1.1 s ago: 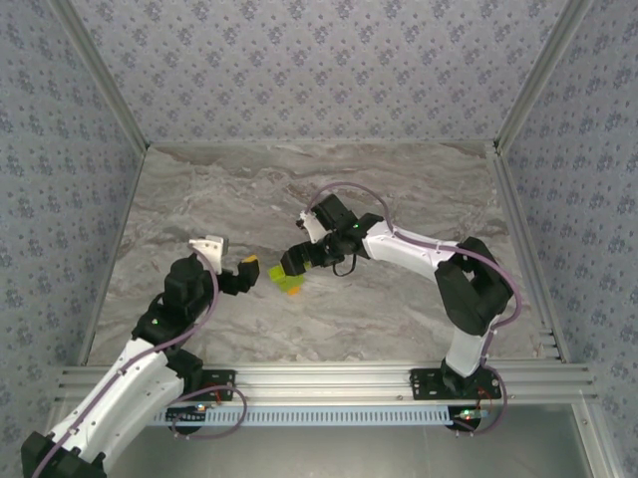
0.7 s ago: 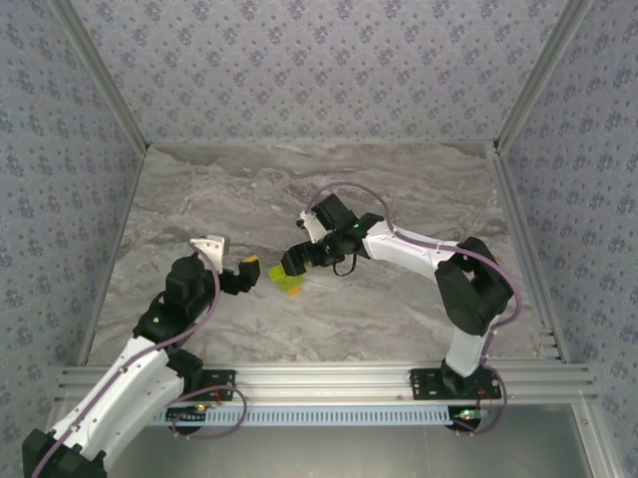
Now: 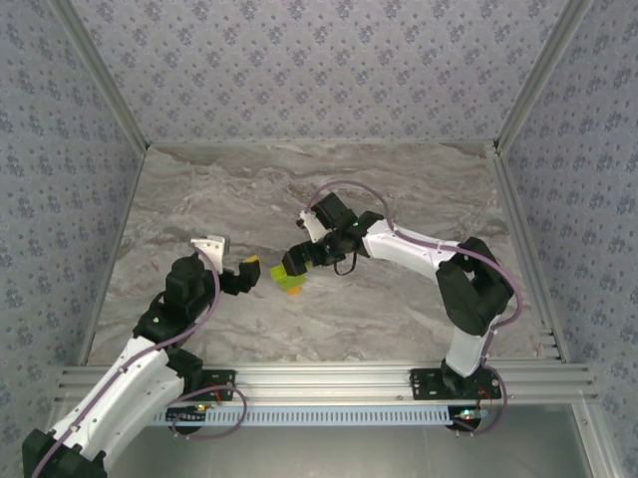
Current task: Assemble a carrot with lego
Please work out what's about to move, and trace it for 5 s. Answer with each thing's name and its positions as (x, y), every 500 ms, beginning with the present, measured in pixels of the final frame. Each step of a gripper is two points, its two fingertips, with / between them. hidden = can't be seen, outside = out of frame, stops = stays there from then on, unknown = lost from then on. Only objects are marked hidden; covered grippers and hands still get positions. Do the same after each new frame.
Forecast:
robot's left gripper: (222, 251)/(254, 258) (222, 251)/(254, 258) (223, 252)/(255, 259) (223, 253)/(255, 259) (223, 253)/(255, 259) (222, 252)/(254, 259) (218, 251)/(251, 257) (160, 252)/(194, 240) (171, 235)/(205, 228) (179, 233)/(212, 229) (180, 228)/(213, 225)
robot's right gripper: (288, 269)/(316, 260) (286, 271)/(313, 261) (285, 271)/(312, 262) (291, 268)/(317, 259) (291, 267)/(318, 259) (286, 255)/(314, 247) (295, 229)/(327, 219) (391, 220)/(427, 215) (426, 235)/(461, 236) (426, 229)/(461, 231) (426, 227)/(461, 228)

